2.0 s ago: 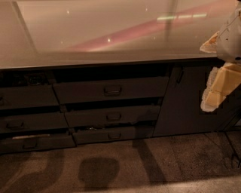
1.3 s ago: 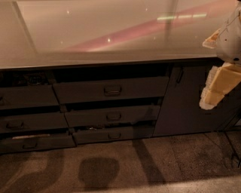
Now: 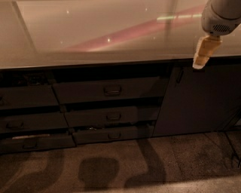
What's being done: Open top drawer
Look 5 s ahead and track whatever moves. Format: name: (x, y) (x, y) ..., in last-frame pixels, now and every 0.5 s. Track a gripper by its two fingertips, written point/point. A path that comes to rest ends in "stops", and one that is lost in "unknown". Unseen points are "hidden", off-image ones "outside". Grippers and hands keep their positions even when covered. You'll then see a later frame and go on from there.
robot gripper: (204, 20)/(197, 68) (204, 19)/(201, 69) (198, 22)/(201, 69) (194, 19)/(198, 67) (194, 17)/(196, 67) (198, 18)/(200, 72) (192, 36)/(189, 84) (189, 44)/(183, 85) (181, 46)/(178, 88) (169, 51)/(171, 95) (156, 63)/(163, 107)

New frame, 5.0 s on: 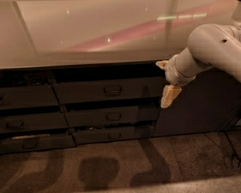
robot gripper: (156, 63)/(163, 107) (157, 65)/(164, 109) (159, 72)/(166, 115) (160, 77)/(168, 119) (161, 78)/(169, 120) (160, 78)/(168, 120) (158, 79)/(165, 119) (157, 78)/(165, 117) (159, 76)/(165, 114) (161, 74)/(165, 110) (159, 75)/(163, 110)

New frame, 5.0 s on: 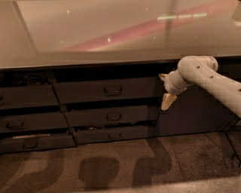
robot gripper: (159, 75)/(163, 110) (149, 77)/(157, 111) (140, 80)/(151, 113) (139, 78)/(151, 111) (136, 72)/(148, 104) (135, 71)/(147, 104) (136, 69)/(145, 102) (138, 70)/(148, 102) (142, 70)/(152, 102) (146, 71)/(155, 102) (148, 72)/(157, 102)

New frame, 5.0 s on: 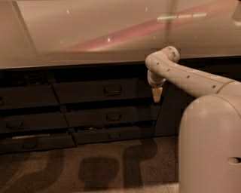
robot gripper: (148, 72)/(157, 102) (147, 73)/(156, 103) (147, 73)/(156, 103) (146, 72)/(156, 102) (146, 71)/(156, 101) (145, 74)/(151, 95) (145, 76)/(147, 89) stops

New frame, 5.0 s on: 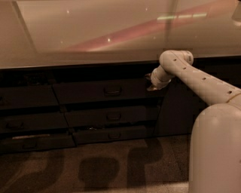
robot gripper: (145, 76)/(147, 90) (145, 76)/(147, 89) (145, 76)/(148, 89) (151, 78)/(153, 88) (168, 85)/(168, 88) (169, 102)/(169, 105) (167, 110)/(167, 113) (166, 109)/(169, 117) (163, 103)/(176, 127) (162, 91)/(178, 126) (161, 85)/(177, 119)

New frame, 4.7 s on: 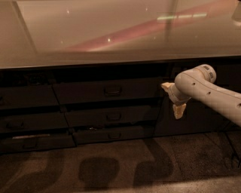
robot gripper: (161, 85)/(177, 119) (161, 85)/(177, 119) (161, 83)/(176, 117) (161, 81)/(176, 115) (161, 79)/(175, 113) (163, 72)/(176, 106) (156, 71)/(169, 104) (148, 74)/(164, 105) (147, 77)/(162, 105) (147, 77)/(158, 100) (147, 77)/(154, 95)

